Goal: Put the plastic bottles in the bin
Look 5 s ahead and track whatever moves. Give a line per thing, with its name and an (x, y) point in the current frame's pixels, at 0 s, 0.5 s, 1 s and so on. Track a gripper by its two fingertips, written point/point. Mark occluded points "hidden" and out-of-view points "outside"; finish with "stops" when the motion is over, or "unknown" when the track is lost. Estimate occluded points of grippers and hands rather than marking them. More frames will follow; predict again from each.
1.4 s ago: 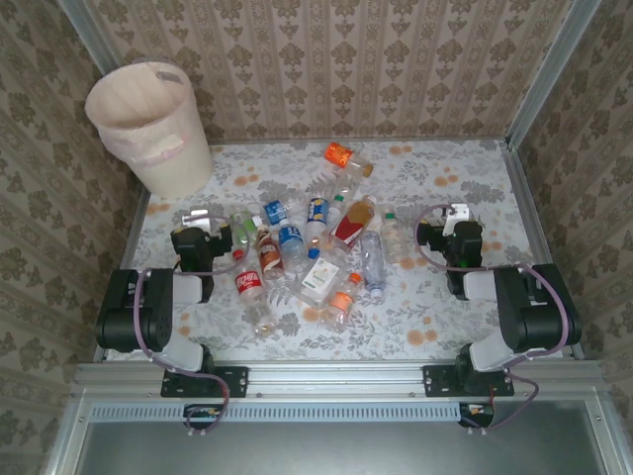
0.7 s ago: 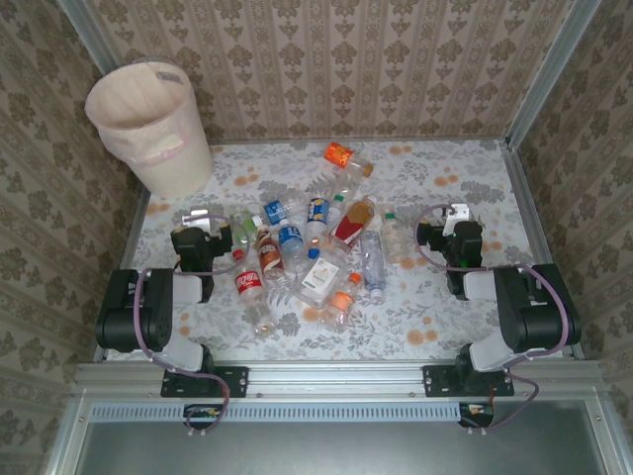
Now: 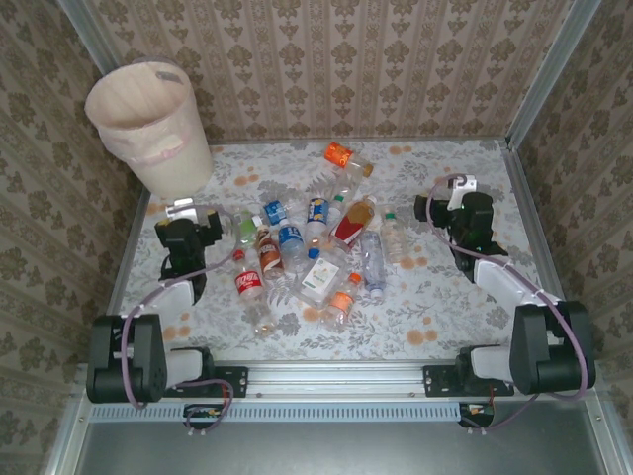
clear bottle with green cap: (393, 237) (393, 236) (394, 236) (403, 213) (368, 192) (346, 186) (317, 173) (285, 158) hidden hidden hidden
robot's left gripper: (170, 220)/(207, 213) (162, 228)/(196, 211) (175, 225)/(208, 209) (213, 211)/(243, 197) (315, 189)/(338, 184) (334, 196)/(358, 193) (339, 195)/(354, 194) (273, 154)/(292, 153) (161, 65)/(185, 62) (129, 75)/(151, 72) (158, 102)/(176, 97)
robot's right gripper: (422, 196)/(457, 197) (387, 239)/(415, 240) (390, 240)/(416, 243) (400, 227)/(420, 228) (361, 213)/(377, 209) (342, 213)/(357, 205) (335, 213)/(351, 203) (352, 206)/(383, 195) (392, 204)/(424, 210) (395, 208)/(426, 213) (402, 224)/(433, 230)

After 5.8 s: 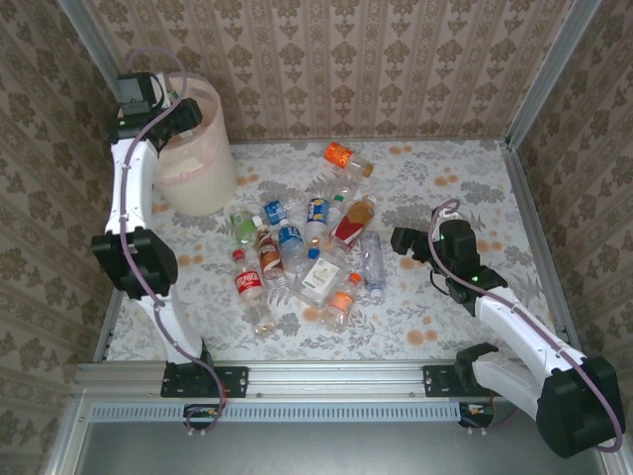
bluish clear bottle with white cap: (373, 264) (373, 264) (373, 264) (374, 264) (376, 263) (365, 246) (352, 225) (339, 204) (332, 198) (326, 196) (321, 201)
robot's left gripper: (175, 120)/(195, 112) (183, 114)/(207, 104) (174, 113)/(205, 100) (202, 135)/(227, 120) (233, 164)/(259, 150) (254, 178)/(282, 167) (313, 188)/(335, 185) (325, 187)/(344, 189) (333, 188)/(346, 190) (333, 187)/(344, 189) (322, 187)/(335, 187)
robot's right gripper: (398, 231)/(429, 236) (394, 232)/(424, 236) (377, 256)/(407, 261) (363, 268)/(390, 270) (372, 275)/(395, 276) (378, 272)/(396, 271) (356, 232)/(372, 228) (332, 221)/(346, 216) (322, 219)/(335, 213) (318, 224)/(336, 216) (333, 213)/(361, 205)

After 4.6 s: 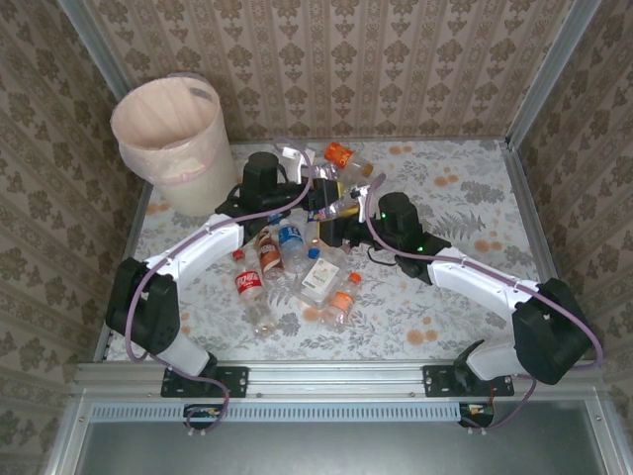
bluish clear bottle with white cap: (325, 196) (319, 202) (286, 168) (259, 141) hidden hidden hidden hidden hidden hidden hidden
robot's left gripper: (331, 187)/(343, 188) (317, 186)/(331, 186) (291, 164)/(308, 166) (229, 100)/(254, 104) (162, 73)/(190, 75) (145, 89)/(170, 89) (160, 113)/(188, 109) (158, 108)/(194, 102) (167, 100)/(208, 94) (201, 144)/(243, 136) (215, 221)/(252, 210)
robot's right gripper: (317, 224)/(337, 216) (345, 210)/(374, 204) (373, 215)/(406, 217) (376, 215)/(408, 218) (376, 216)/(409, 218) (376, 216)/(409, 219) (377, 225)/(410, 228) (378, 230)/(410, 233) (378, 233)/(411, 235) (376, 232)/(409, 235) (373, 235)/(405, 237)

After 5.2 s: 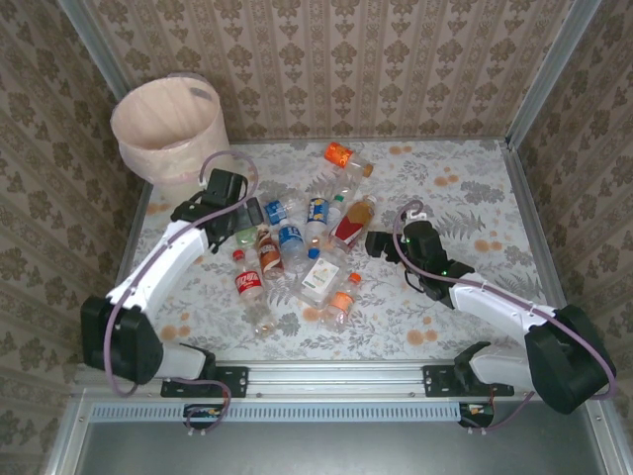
green-label bottle: (242, 226) (242, 226) (244, 232) (249, 225) (254, 214) (257, 173) (237, 133) hidden hidden hidden hidden
blue-label bottle with white cap: (281, 209) (281, 209) (282, 207) (285, 200) (289, 192) (286, 203) stops
robot's left gripper: (215, 224)/(251, 213) (224, 225)/(253, 217) (230, 233)/(254, 227) (240, 223)/(257, 219) (248, 206)/(264, 203) (251, 164)/(268, 164) (226, 104)/(246, 105) (180, 93)/(201, 93) (144, 89)/(163, 88) (129, 110)/(149, 109) (118, 113)/(145, 110)
robot's right gripper: (373, 234)/(405, 237) (373, 233)/(405, 236) (374, 235)/(406, 237) (373, 232)/(406, 233) (373, 232)/(406, 233) (373, 226)/(405, 227) (371, 224)/(403, 223) (367, 226)/(397, 222) (367, 228)/(396, 222) (368, 230)/(398, 225) (368, 233)/(398, 227)

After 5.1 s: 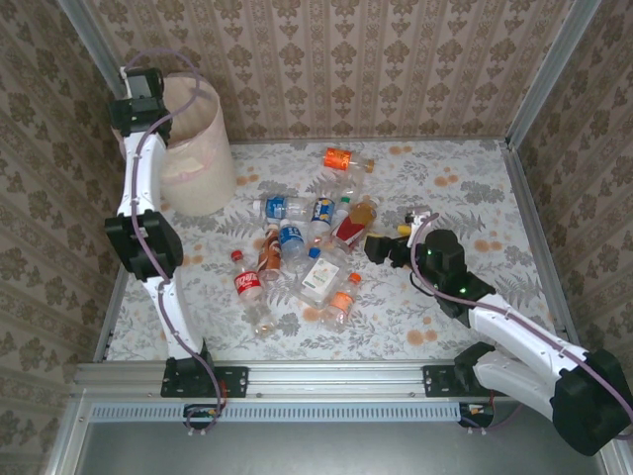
small bottle with orange cap: (341, 302) (341, 302) (341, 302) (343, 302) (346, 302) (349, 303) (362, 286) (369, 232) (359, 211) (351, 207) (340, 201)
robot's left gripper: (117, 113)/(147, 109) (137, 112)/(175, 104) (166, 121)/(199, 105) (199, 144)/(229, 129) (195, 145)/(226, 130) (194, 145)/(225, 129) (208, 145)/(239, 131) (265, 155)/(291, 148) (318, 192)/(335, 196) (339, 206)/(355, 215) (348, 199)/(358, 205)
robot's right gripper: (368, 234)/(398, 228) (358, 260)/(388, 251) (349, 290)/(381, 283) (331, 301)/(365, 295) (338, 312)/(370, 306) (345, 317)/(373, 311) (360, 307)/(380, 303) (361, 241)/(378, 239) (346, 230)/(360, 225) (338, 228)/(351, 220) (329, 227)/(342, 215)

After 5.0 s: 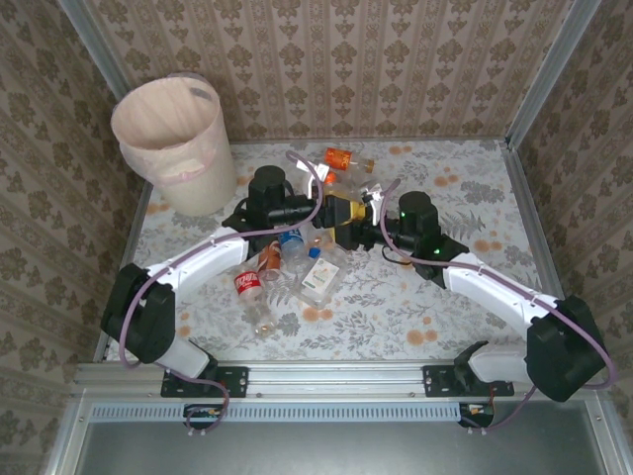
small bottle with orange cap: (340, 201) (328, 194) (316, 187) (306, 181) hidden hidden hidden (169, 114) (178, 117) hidden hidden
robot's left gripper: (348, 199)/(358, 206) (346, 194)/(355, 199) (330, 192)/(342, 194) (304, 168)/(321, 172) (239, 130)/(262, 131) (171, 93)/(195, 90) (144, 104)/(165, 97) (143, 110)/(172, 98) (151, 109)/(187, 95) (188, 103)/(226, 95) (197, 126)/(233, 117)
robot's right gripper: (329, 227)/(342, 215) (326, 226)/(343, 211) (343, 218)/(371, 202) (371, 218)/(405, 213) (376, 219)/(411, 214) (379, 222)/(413, 220) (379, 224)/(413, 222) (379, 227)/(413, 225) (380, 229)/(414, 229) (376, 227)/(410, 231) (360, 225)/(393, 233)

